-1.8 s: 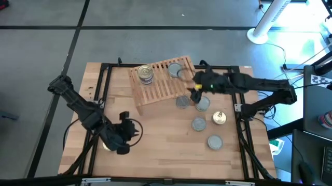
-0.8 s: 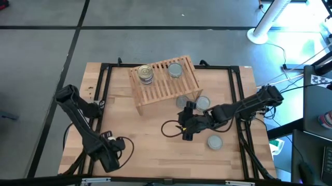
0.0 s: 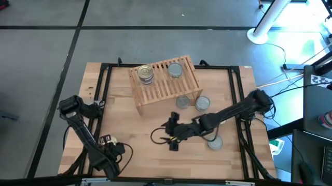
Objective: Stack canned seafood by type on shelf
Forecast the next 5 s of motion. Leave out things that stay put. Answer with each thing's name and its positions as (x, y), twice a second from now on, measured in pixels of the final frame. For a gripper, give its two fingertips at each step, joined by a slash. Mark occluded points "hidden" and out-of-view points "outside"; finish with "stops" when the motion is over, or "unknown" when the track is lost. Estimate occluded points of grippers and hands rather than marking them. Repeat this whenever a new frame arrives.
blue can with gold pull-tab lid: hidden hidden hidden (117, 141) (127, 139) hidden hidden hidden hidden hidden hidden
robot's left gripper: (111, 149)/(112, 154) (110, 146)/(112, 151) (113, 149)/(113, 150) (116, 149)/(116, 149) (127, 147)/(127, 147) (138, 146)/(138, 146) (139, 145)/(139, 145) (140, 144)/(140, 144) stops
robot's right gripper: (160, 139)/(161, 127) (150, 149)/(151, 138) (150, 149)/(150, 139) (149, 150)/(148, 139) (150, 149)/(148, 139) (155, 146)/(151, 137) (155, 146)/(151, 137) (152, 144)/(149, 136) (152, 145)/(149, 136) (156, 146)/(152, 139) (158, 148)/(153, 142)

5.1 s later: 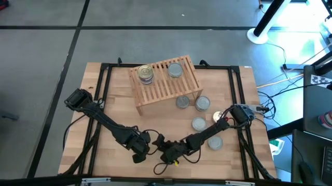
robot's right gripper: (157, 148)/(152, 142) (154, 150)/(150, 144) (154, 149)/(150, 143) (155, 150)/(150, 145) (154, 149)/(150, 141) (153, 147)/(151, 137) (151, 146)/(152, 136) (152, 144)/(152, 135) (153, 144)/(152, 134) (153, 144)/(152, 134) (158, 144)/(157, 135)

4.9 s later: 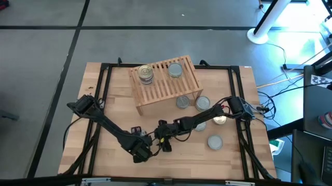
blue can with gold pull-tab lid: (142, 135) (144, 133) (147, 133) (148, 133) (150, 132) hidden hidden hidden hidden hidden (152, 123)
robot's left gripper: (141, 144)/(141, 144) (140, 146)/(140, 146) (129, 153)/(129, 158) (127, 143)/(127, 147) (134, 133)/(134, 135) (138, 133)/(138, 134) (138, 134)/(138, 134) (139, 132)/(139, 132) (142, 132)/(142, 132) (142, 130)/(142, 130) (137, 122)/(137, 122)
robot's right gripper: (157, 145)/(156, 135) (162, 141)/(161, 132) (160, 139)/(159, 130) (157, 136)/(155, 126) (154, 137)/(152, 127) (154, 138)/(152, 128) (153, 135)/(151, 125) (153, 135)/(150, 126) (152, 136)/(150, 126) (154, 134)/(153, 128) (154, 128)/(154, 122)

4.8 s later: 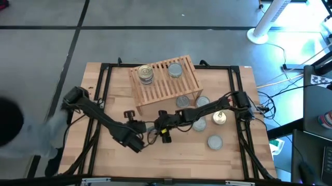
blue can with gold pull-tab lid: (153, 130) (152, 113) (151, 96) (152, 89) (152, 89) (153, 89) (153, 88) (155, 89) stops
robot's left gripper: (138, 124)/(138, 124) (137, 115)/(137, 115) (147, 105)/(147, 105) (152, 93)/(152, 93) (153, 90)/(153, 90) (152, 89)/(152, 89) (152, 89)/(152, 89) (152, 86)/(152, 86) (152, 87)/(152, 87) (152, 88)/(152, 88) (154, 93)/(154, 93)
robot's right gripper: (155, 133)/(155, 127) (153, 116)/(154, 110) (152, 92)/(154, 89) (152, 89)/(155, 87) (152, 88)/(156, 85) (153, 87)/(157, 84) (155, 90)/(158, 85) (153, 87)/(157, 83) (157, 86)/(161, 82) (157, 83)/(160, 76) (173, 86)/(176, 78)

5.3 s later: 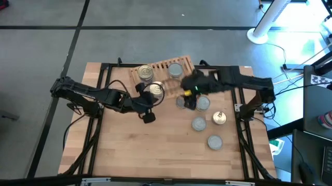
flat silver can: (199, 124) hidden (199, 124) (199, 124) (198, 124) (196, 125) (190, 132) (188, 135) (187, 136) stops
robot's left gripper: (158, 100)/(158, 100) (166, 117)/(166, 117) (174, 129)/(174, 129) (175, 133)/(175, 133) (175, 134)/(175, 134) (176, 134)/(176, 134) (176, 134)/(176, 134) (176, 134)/(176, 134) (176, 138)/(175, 140) (180, 142)/(177, 145) (182, 142)/(179, 145)
robot's right gripper: (181, 97)/(184, 87) (189, 128)/(191, 118) (194, 140)/(195, 131) (200, 136)/(202, 127) (200, 134)/(201, 127) (198, 135)/(198, 130) (192, 140)/(192, 138) (191, 144)/(191, 141) (189, 145)/(190, 143) (187, 146)/(187, 146) (186, 147)/(186, 147)

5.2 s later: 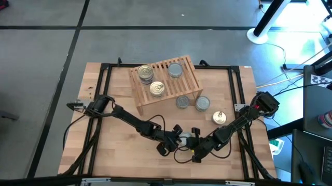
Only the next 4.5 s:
robot's left gripper: (181, 142)/(179, 145) (180, 142)/(178, 144) (179, 142)/(179, 142) (178, 143)/(178, 143) (175, 144)/(175, 144) (175, 144)/(175, 144) (175, 143)/(175, 143) (175, 143)/(173, 147) (173, 142)/(173, 149) (172, 143)/(173, 150)
robot's right gripper: (186, 147)/(186, 147) (184, 148)/(184, 148) (182, 153)/(182, 152) (182, 154)/(182, 150) (182, 154)/(182, 150) (182, 155)/(182, 150) (184, 149)/(185, 145) (183, 148)/(183, 143) (179, 148)/(180, 144) (176, 147)/(178, 143)

